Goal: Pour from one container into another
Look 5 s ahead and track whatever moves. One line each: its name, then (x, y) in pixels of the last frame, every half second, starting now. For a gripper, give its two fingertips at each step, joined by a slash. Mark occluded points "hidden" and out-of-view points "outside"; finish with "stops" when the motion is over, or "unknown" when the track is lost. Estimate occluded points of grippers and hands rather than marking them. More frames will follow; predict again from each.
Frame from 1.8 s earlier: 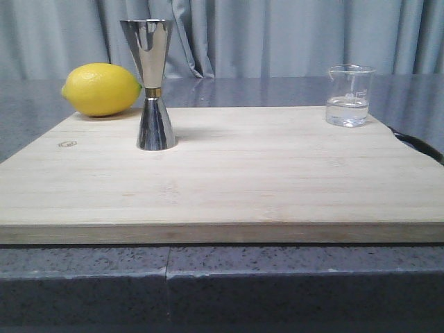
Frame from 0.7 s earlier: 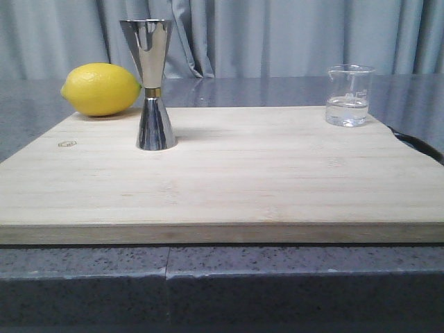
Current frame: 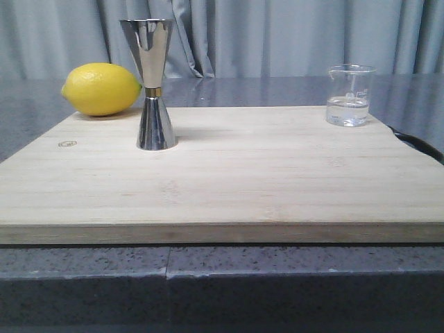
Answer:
robot's left gripper: outside outside outside outside outside outside (11, 38)/(31, 41) (96, 72)/(104, 74) (125, 75)/(132, 76) (171, 88)/(180, 93) (183, 89)/(190, 93)

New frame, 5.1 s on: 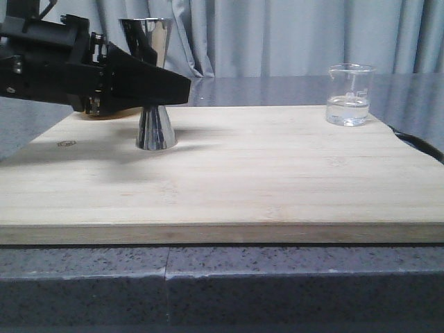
steel double-cone jigger: (151, 85) (149, 72) (148, 59) (146, 46) (147, 37) (147, 28) (148, 19) stops
small glass beaker: (349, 96) (349, 96) (349, 96) (349, 96) (349, 96) (349, 96) (349, 96) (349, 96) (349, 96) (347, 89) (339, 54)
robot's left gripper: (183, 89)/(189, 92) (184, 72)/(189, 74) (183, 65)/(188, 67) (179, 28)/(183, 30) (181, 0)/outside stops
robot's right gripper: outside outside outside outside outside outside (364, 8)/(421, 4) (334, 73)/(392, 70) (315, 93)/(370, 87) (305, 103)/(357, 96) (315, 103)/(347, 98)

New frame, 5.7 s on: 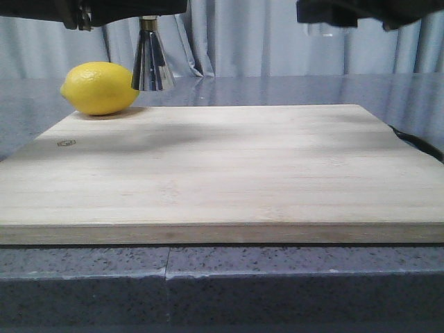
robot's right gripper: (305, 10)/(339, 5) outside outside outside outside outside outside outside outside outside outside

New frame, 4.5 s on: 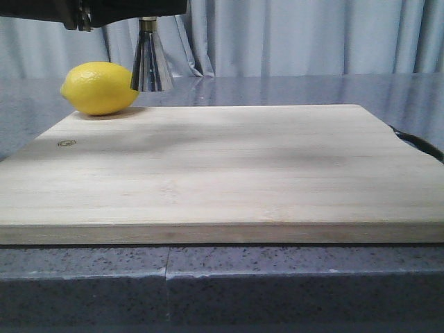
small glass beaker: hidden hidden hidden hidden hidden hidden (348, 12) (322, 59) (322, 89) (326, 93) (336, 94)
robot's right gripper: outside outside outside outside outside outside outside (300, 75)/(324, 69) (301, 98)/(325, 91) (303, 103)/(329, 95) (346, 62)/(389, 54)

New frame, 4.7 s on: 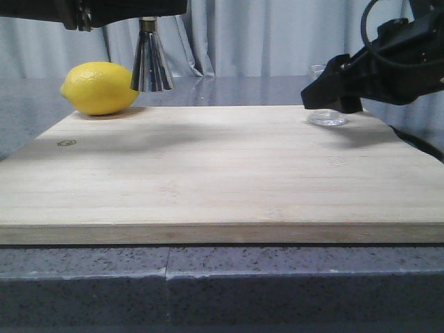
steel double-cone jigger: (148, 20) (148, 20) (148, 20) (148, 20) (159, 32) (187, 63) (204, 81) stops
small glass beaker: (330, 94) (340, 94) stops
robot's left gripper: (182, 2)/(187, 1) (182, 2)/(187, 1) (182, 2)/(187, 1) (182, 2)/(187, 1) outside (235, 42)/(240, 43) (236, 68)/(242, 69) (234, 66)/(245, 69) (203, 69)/(216, 78) (104, 41)/(122, 49) outside
robot's right gripper: (306, 100)/(339, 89) (351, 31)/(398, 23) outside outside outside outside outside outside outside outside outside

